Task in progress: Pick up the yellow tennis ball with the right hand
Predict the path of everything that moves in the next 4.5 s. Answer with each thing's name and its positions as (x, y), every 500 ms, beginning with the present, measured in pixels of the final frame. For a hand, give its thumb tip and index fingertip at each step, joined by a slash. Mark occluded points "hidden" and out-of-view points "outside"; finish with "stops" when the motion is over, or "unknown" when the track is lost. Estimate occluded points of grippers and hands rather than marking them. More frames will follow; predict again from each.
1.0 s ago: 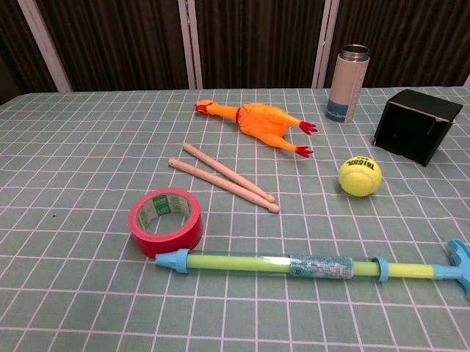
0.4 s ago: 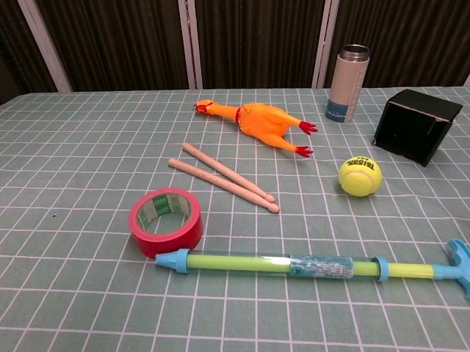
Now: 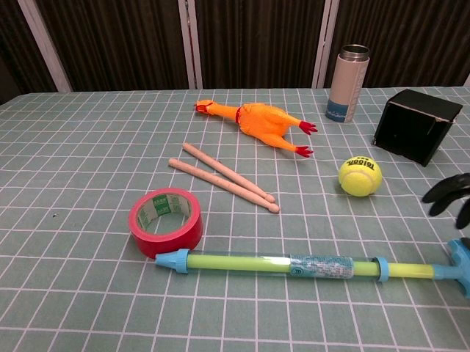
yellow tennis ball: (360, 177) (360, 177) (360, 176) (365, 174) (387, 164) (406, 158) (421, 155) (419, 147) (410, 128) (410, 128)
green and blue water squirter: (320, 266) (320, 266) (320, 266) (319, 264) (322, 259) (342, 253) (353, 257) (352, 253) stops
right robot hand: (461, 240)/(457, 227) (377, 224)/(376, 214) (336, 215)/(335, 208) (337, 200)/(336, 195) (366, 197)/(364, 192) (395, 192)/(393, 185) (419, 193)/(417, 185) (431, 182)/(428, 168) (439, 173)/(436, 149) (443, 168)/(451, 143)

